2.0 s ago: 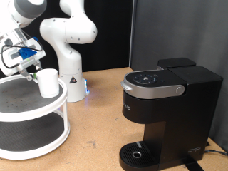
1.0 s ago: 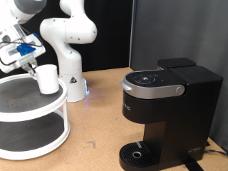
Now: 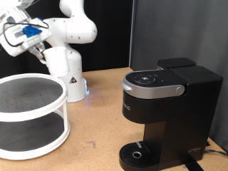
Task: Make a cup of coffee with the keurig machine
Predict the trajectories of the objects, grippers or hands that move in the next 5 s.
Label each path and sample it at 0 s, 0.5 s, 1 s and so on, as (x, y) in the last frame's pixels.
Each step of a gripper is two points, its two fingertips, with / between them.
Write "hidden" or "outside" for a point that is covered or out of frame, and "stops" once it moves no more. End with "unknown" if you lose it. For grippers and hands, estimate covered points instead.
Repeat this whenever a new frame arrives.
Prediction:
white mug: (56, 62) (68, 71) (82, 81) (90, 90) (94, 100) (99, 111) (103, 118) (108, 123) (116, 126) (123, 129) (129, 132)
robot gripper: (41, 57)/(44, 55) (54, 65)/(57, 63) (67, 74)/(70, 72) (75, 83)/(78, 81) (79, 94)/(82, 92) (84, 104)/(87, 102) (88, 112)/(92, 109) (93, 117)/(97, 115) (102, 120)/(105, 117) (108, 123)/(112, 120) (114, 127)/(117, 124)

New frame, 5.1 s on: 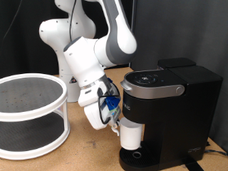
white mug: (130, 133) (132, 139) (133, 141) (134, 145) (135, 147) stops
robot gripper: (115, 127)/(119, 124) (118, 133)/(121, 130) (119, 135)/(122, 132) (119, 137)/(123, 130) (115, 140)/(122, 125) (109, 135)/(117, 119) (103, 127)/(112, 111) (101, 111)/(110, 97) (102, 90)/(110, 79) (101, 70)/(110, 61) (105, 55)/(115, 48)

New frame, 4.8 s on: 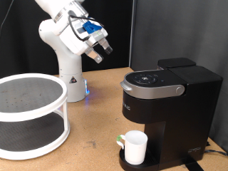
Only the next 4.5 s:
robot gripper: (100, 60)/(110, 52) (115, 47)/(123, 42) (135, 40)/(132, 37) (145, 37)/(138, 35) (157, 37)/(144, 35) (159, 49)/(146, 46) (154, 64)/(143, 61) (150, 71)/(146, 70) (148, 78)/(144, 77) (146, 79)/(143, 77)

